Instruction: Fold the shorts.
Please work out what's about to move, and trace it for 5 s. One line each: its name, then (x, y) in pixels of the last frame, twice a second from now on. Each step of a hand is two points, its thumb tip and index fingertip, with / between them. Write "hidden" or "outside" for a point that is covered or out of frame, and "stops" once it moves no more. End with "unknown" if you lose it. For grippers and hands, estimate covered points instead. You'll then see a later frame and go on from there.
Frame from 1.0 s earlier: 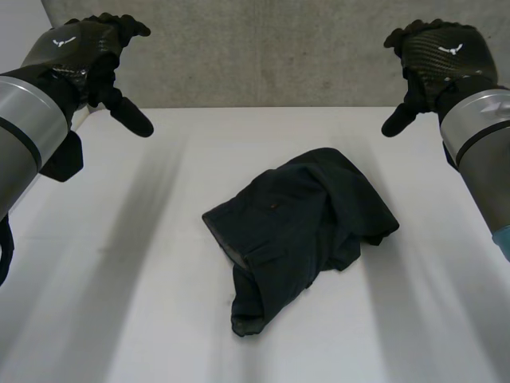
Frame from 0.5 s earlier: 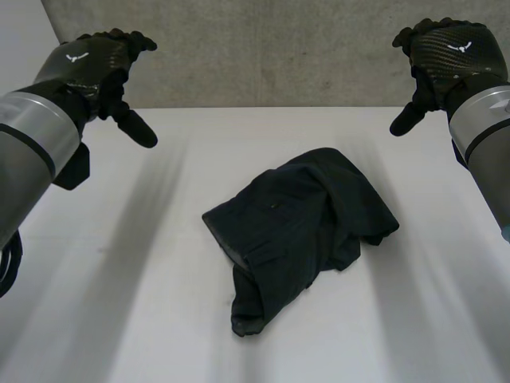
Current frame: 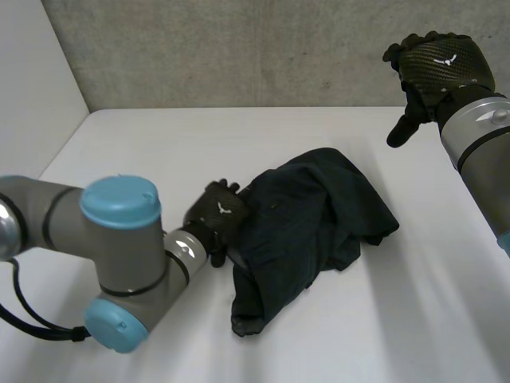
dark shorts: (296, 229) (249, 204) (155, 137) (140, 119) (188, 186) (231, 237) (258, 224) (284, 212) (300, 202) (297, 190) (282, 151)
left black robot hand: (218, 263)/(237, 187) (181, 191)/(202, 150) (169, 111)/(178, 76) (252, 143)/(273, 106) (192, 171)/(218, 127) (147, 194)/(176, 146) (164, 199)/(189, 156) (182, 204)/(203, 167) (195, 205)/(213, 174) (198, 183)/(215, 159) (157, 90)/(170, 69)
right black robot hand: (391, 144)/(385, 59) (388, 153)/(379, 71) (387, 154)/(377, 71) (373, 162)/(362, 89) (328, 194)/(314, 145) (295, 223)/(280, 193) (311, 239)/(299, 211) (326, 254)/(317, 228) (339, 251)/(333, 226) (357, 204)/(349, 178) (400, 91)/(390, 66)

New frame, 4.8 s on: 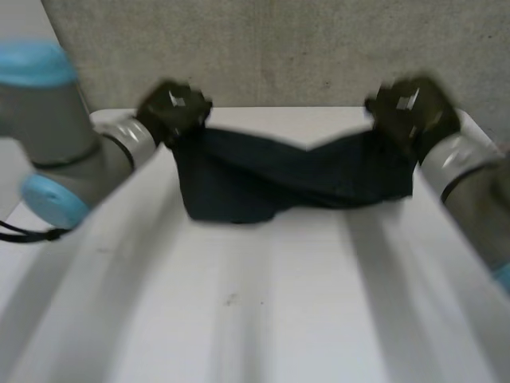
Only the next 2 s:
dark shorts: (287, 171) (276, 122) (266, 123) (264, 159) (261, 188)
left black robot hand: (194, 134)/(207, 113) (102, 24)/(114, 4) (136, 18)/(143, 2) (158, 137)/(165, 116) (175, 232)/(182, 207)
right black robot hand: (381, 134)/(369, 109) (430, 26)/(422, 2) (383, 36)/(375, 14) (359, 141)/(348, 118) (339, 225)/(326, 200)

